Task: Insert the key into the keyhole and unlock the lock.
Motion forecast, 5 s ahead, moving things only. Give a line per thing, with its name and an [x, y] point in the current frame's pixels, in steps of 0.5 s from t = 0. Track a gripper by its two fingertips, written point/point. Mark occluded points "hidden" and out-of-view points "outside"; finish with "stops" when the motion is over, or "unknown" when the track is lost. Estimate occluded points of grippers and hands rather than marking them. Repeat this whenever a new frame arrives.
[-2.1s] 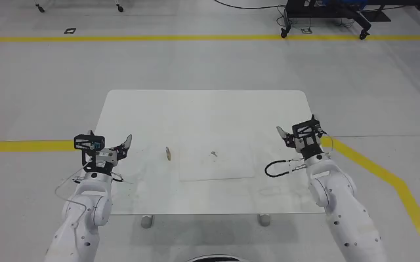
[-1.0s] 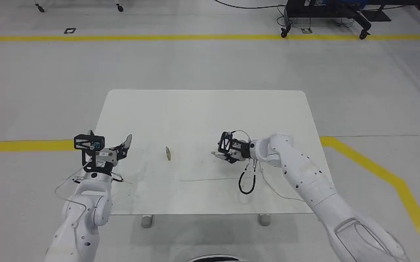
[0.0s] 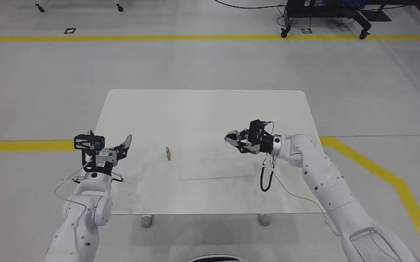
small silver key: [226, 139] [227, 137] [209, 131] [202, 131] [202, 133] [200, 135] [199, 135] [199, 135] [199, 135] [207, 132] [213, 130]
robot's left gripper: [92, 132]/[135, 137] [100, 130]/[142, 137] [174, 134]/[168, 148] [194, 135]/[195, 144] [201, 137]/[202, 140] [197, 135]/[199, 141] [199, 136]/[199, 137] [194, 134]/[194, 134] [195, 135]/[195, 135] [163, 125]/[172, 138] [149, 148]/[178, 168]
robot's right gripper: [225, 138]/[225, 138] [231, 136]/[231, 135] [208, 127]/[208, 127] [203, 127]/[203, 127] [203, 130]/[203, 130] [202, 130]/[202, 130] [198, 132]/[198, 132] [201, 133]/[201, 133] [202, 137]/[202, 137] [215, 132]/[215, 131] [217, 131]/[217, 131]

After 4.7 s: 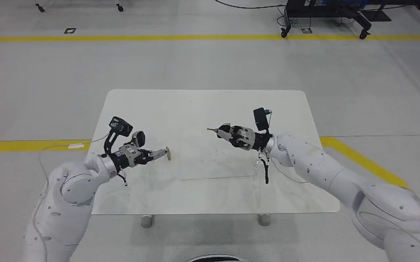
small silver key: [213, 130] [213, 130] [213, 130] [213, 130] [213, 130] [213, 130] [211, 132] [209, 134] [207, 136] [204, 133] [202, 128]
brass padlock: [168, 154] [168, 154] [168, 154] [172, 154] [173, 149] [183, 141] [185, 138] [184, 136] [183, 133] [185, 128] [186, 121]
robot's left gripper: [144, 136]/[167, 154] [151, 147]/[180, 165] [159, 147]/[180, 158] [168, 150]/[174, 153] [172, 147]/[172, 147] [186, 134]/[186, 134] [188, 142]/[188, 142] [190, 139]/[190, 139] [190, 130]/[189, 130] [193, 112]/[192, 112] [190, 106]/[190, 106]
robot's right gripper: [217, 131]/[217, 131] [217, 131]/[217, 131] [217, 131]/[217, 131] [217, 131]/[217, 131] [217, 131]/[217, 131] [217, 131]/[217, 131] [214, 129]/[214, 129] [207, 137]/[207, 136] [210, 138]/[210, 137] [214, 126]/[214, 126] [206, 125]/[207, 125]

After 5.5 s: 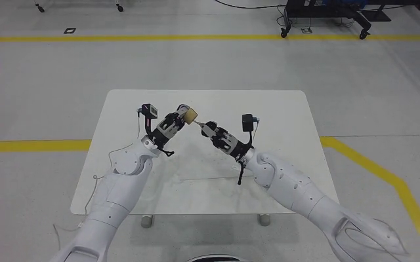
small silver key: [199, 124] [199, 124] [198, 124] [197, 124] [196, 124] [201, 130] stops
brass padlock: [188, 115] [188, 115] [187, 116] [187, 115] [187, 114] [180, 117] [183, 120] [190, 122] [194, 123] stops
robot's left gripper: [189, 106]/[189, 106] [189, 106]/[189, 106] [187, 107]/[187, 107] [188, 107]/[188, 107] [188, 107]/[188, 107] [179, 108]/[179, 108] [184, 111]/[184, 111] [194, 116]/[194, 116] stops
robot's right gripper: [203, 126]/[203, 126] [203, 124]/[203, 124] [201, 125]/[201, 125] [199, 125]/[199, 125] [196, 127]/[196, 127] [203, 136]/[203, 136] stops

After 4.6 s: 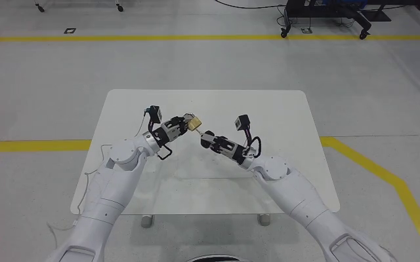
small silver key: [200, 133] [200, 132] [199, 132] [201, 130] [200, 131] [200, 128] [200, 126] [199, 125] [200, 123] [203, 120] [207, 117]
brass padlock: [193, 122] [193, 122] [191, 121] [191, 121] [191, 121] [189, 118] [189, 117] [189, 117] [188, 117] [186, 117] [183, 117]
robot's right gripper: [201, 136]/[201, 136] [201, 135]/[201, 135] [201, 134]/[201, 134] [202, 131]/[202, 131] [201, 132]/[201, 132] [202, 129]/[202, 129] [200, 127]/[200, 127] [201, 124]/[201, 124] [202, 122]/[202, 122] [200, 121]/[200, 121] [198, 124]/[198, 124]

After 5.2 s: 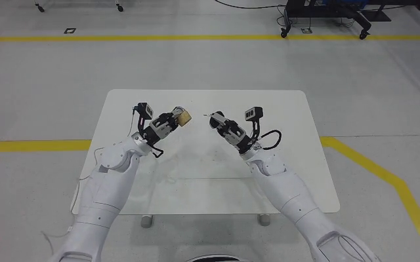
small silver key: [209, 115] [207, 118] [204, 121] [202, 125] [200, 129] [202, 131] [209, 129] [215, 125] [208, 132] [204, 137] [203, 136]
brass padlock: [182, 117] [186, 124] [189, 128] [190, 130] [191, 130] [190, 126] [185, 118] [187, 119] [190, 121] [193, 123] [194, 124]
robot's left gripper: [185, 109]/[185, 109] [184, 117]/[183, 117] [196, 121]/[196, 121] [198, 124]/[198, 123] [198, 123]/[198, 123] [199, 123]/[199, 122] [190, 111]/[189, 111] [190, 111]/[190, 111] [193, 115]/[193, 114] [196, 118]/[196, 118] [198, 120]/[198, 120]
robot's right gripper: [212, 114]/[212, 114] [210, 114]/[210, 114] [208, 119]/[208, 119] [205, 123]/[205, 123] [203, 128]/[203, 128] [200, 135]/[200, 135] [211, 134]/[211, 134] [218, 128]/[218, 128] [208, 137]/[208, 137] [204, 140]/[204, 140] [202, 137]/[202, 137]

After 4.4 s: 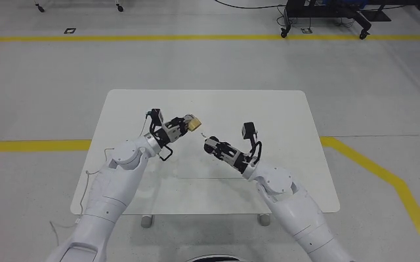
robot's right gripper: [205, 140]/[205, 141] [203, 138]/[203, 138] [204, 135]/[204, 135] [200, 137]/[200, 137] [202, 135]/[202, 135] [201, 135]/[201, 135] [205, 130]/[205, 130] stops

